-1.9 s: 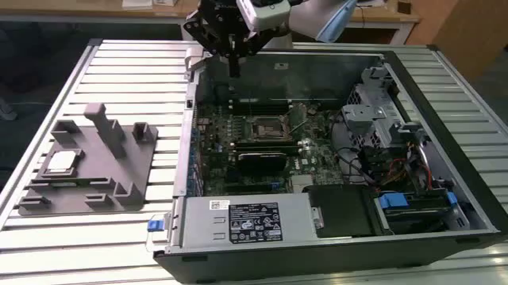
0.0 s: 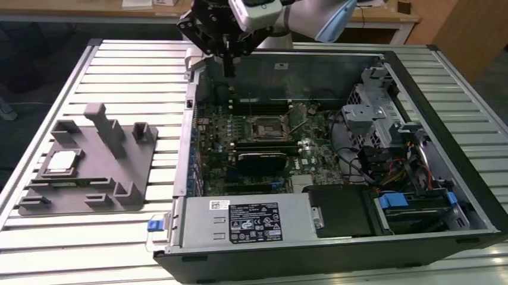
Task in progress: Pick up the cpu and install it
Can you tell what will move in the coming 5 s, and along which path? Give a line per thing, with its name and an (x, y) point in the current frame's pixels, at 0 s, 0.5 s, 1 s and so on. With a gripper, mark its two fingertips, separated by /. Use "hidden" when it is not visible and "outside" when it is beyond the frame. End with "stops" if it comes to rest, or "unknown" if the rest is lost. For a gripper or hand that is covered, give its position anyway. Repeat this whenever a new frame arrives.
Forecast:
gripper: (229, 74)/(228, 74) (223, 74)/(222, 74) (217, 74)/(216, 74) (213, 74)/(212, 74) (209, 74)/(209, 74) (206, 74)/(206, 74) (204, 74)/(204, 74) (202, 74)/(201, 74) (199, 74)/(199, 74) (197, 74)/(197, 74) (195, 74)/(195, 74)

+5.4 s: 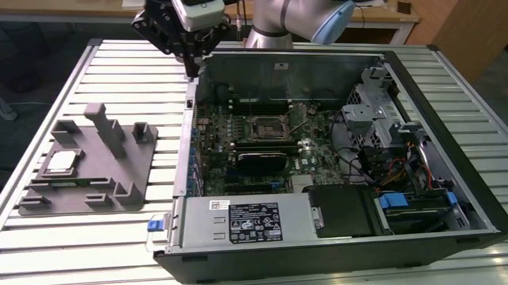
gripper: (193, 74)/(193, 74) (190, 74)/(190, 74) (188, 74)/(187, 74) (185, 74)/(185, 74) (182, 74)/(182, 74) (180, 74)/(180, 74) (178, 74)/(178, 74) (176, 74)/(175, 74) (174, 74)/(173, 74) (171, 74)/(171, 74) (169, 74)/(169, 74)

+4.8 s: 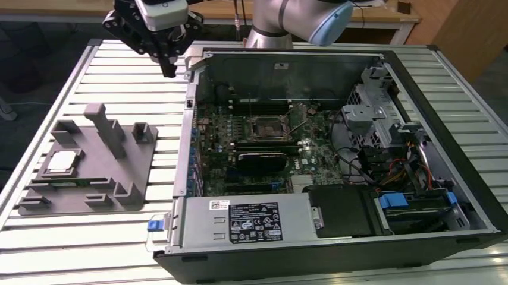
gripper: (170, 74)/(170, 74) (168, 74)/(167, 74) (164, 74)/(164, 74) (159, 74)/(159, 74) (152, 74)/(152, 74) (146, 74)/(145, 74) (140, 74)/(139, 74) (135, 74)/(135, 74) (132, 74)/(132, 74) (130, 74)/(129, 74) (128, 74)/(127, 74)

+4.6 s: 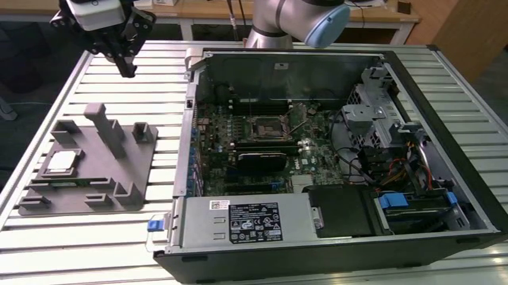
gripper: (129, 74)/(129, 74) (127, 74)/(127, 74) (125, 74)/(125, 74) (122, 74)/(122, 74) (120, 74)/(120, 74) (118, 74)/(118, 74) (116, 74)/(116, 74) (114, 74)/(113, 74) (112, 74)/(111, 74) (109, 74)/(109, 74) (107, 74)/(107, 74)

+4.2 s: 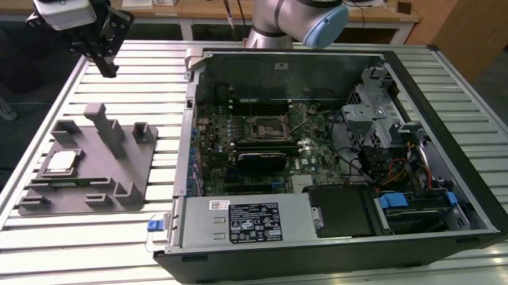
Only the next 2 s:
gripper: (111, 74)/(110, 74) (108, 74)/(108, 74) (106, 74)/(106, 74) (102, 75)/(102, 75) (97, 76)/(97, 76)

